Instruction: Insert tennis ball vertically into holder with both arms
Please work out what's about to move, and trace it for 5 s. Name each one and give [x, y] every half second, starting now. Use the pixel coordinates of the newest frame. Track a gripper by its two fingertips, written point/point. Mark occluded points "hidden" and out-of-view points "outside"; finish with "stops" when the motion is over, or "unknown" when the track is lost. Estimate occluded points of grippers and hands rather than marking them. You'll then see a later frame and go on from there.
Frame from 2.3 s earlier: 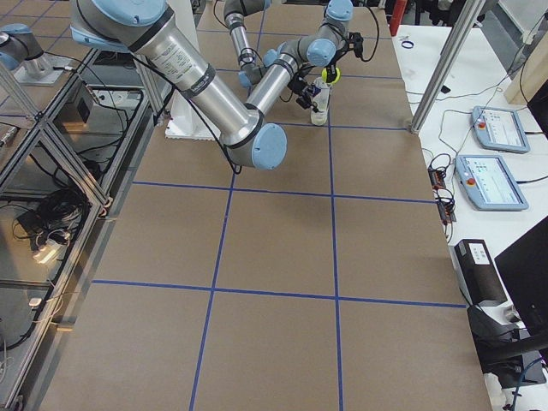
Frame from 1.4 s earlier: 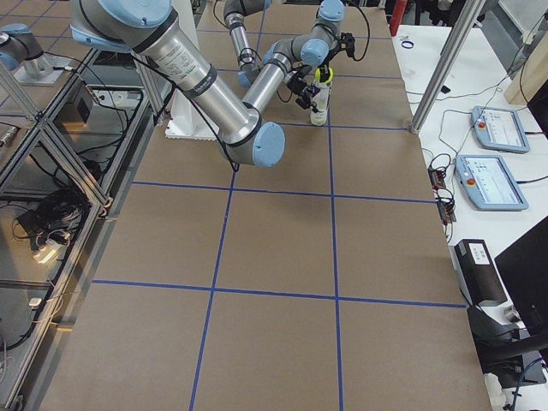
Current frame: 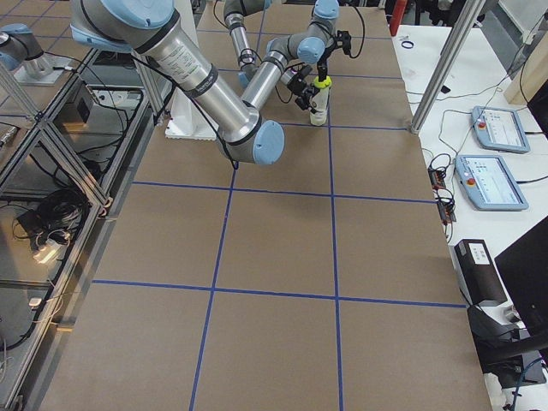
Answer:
yellow tennis ball: [323, 82] [323, 82] [323, 82] [322, 88] [321, 96] [320, 104] [320, 108] [319, 112] stops
robot's right gripper: [318, 63]/[321, 81] [319, 62]/[322, 79] [324, 69]/[325, 76] [330, 74]/[330, 74] [331, 77]/[331, 77] [326, 79]/[326, 79] [326, 79]/[326, 79] [326, 76]/[326, 76] [327, 72]/[327, 72] stops

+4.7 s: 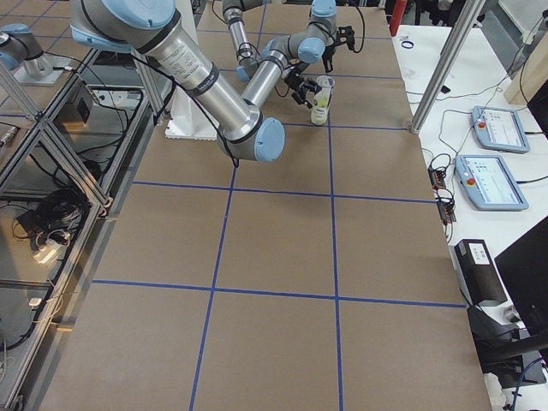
robot's left gripper: [320, 97]/[311, 107] [314, 101]/[304, 111] [302, 98]/[291, 106] [301, 78]/[289, 85] [325, 49]/[315, 56] [341, 32]/[334, 42] [336, 18]/[332, 27] outside outside/[327, 1] outside/[320, 2] outside
robot's right gripper: [328, 72]/[328, 72] [330, 70]/[331, 73] [339, 66]/[339, 69] [355, 74]/[357, 90] [376, 136]/[383, 158] [379, 187]/[386, 211] [366, 220]/[371, 245] [351, 230]/[354, 256] [319, 238]/[319, 266] [309, 241]/[307, 270] [311, 241]/[309, 269]

